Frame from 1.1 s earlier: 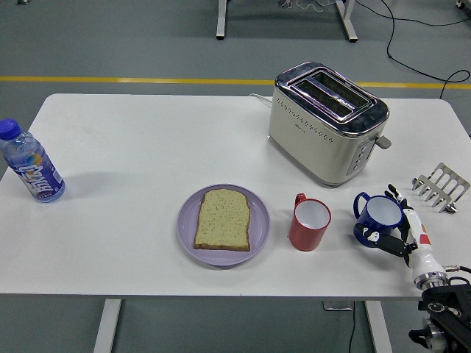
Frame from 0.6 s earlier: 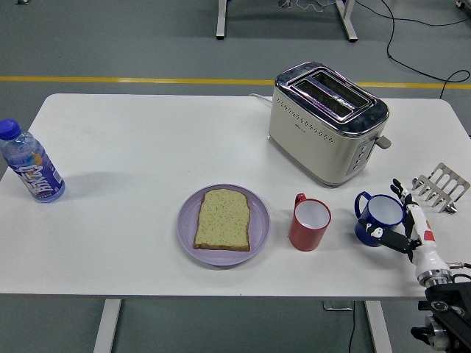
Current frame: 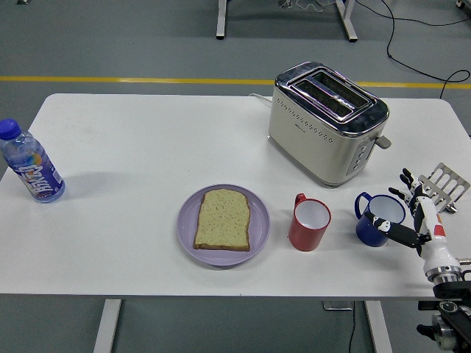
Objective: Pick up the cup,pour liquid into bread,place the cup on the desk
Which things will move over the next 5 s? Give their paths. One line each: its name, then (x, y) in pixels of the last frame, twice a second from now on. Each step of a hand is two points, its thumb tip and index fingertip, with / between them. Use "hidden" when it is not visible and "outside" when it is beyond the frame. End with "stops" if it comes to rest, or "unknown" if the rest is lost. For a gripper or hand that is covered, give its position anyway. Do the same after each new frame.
five-fingered robot hand: (367, 214)/(405, 170) (377, 181)/(424, 133) (402, 149)/(445, 109) (460, 123)/(470, 103) (470, 137)/(470, 114) (470, 152)/(465, 131) (470, 164)/(465, 145) (470, 172)/(470, 152) stops

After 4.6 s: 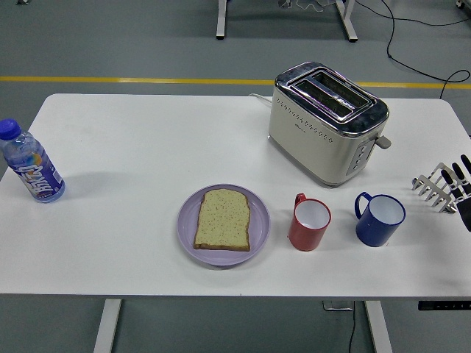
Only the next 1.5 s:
robot's right hand: (467, 153) outside outside outside

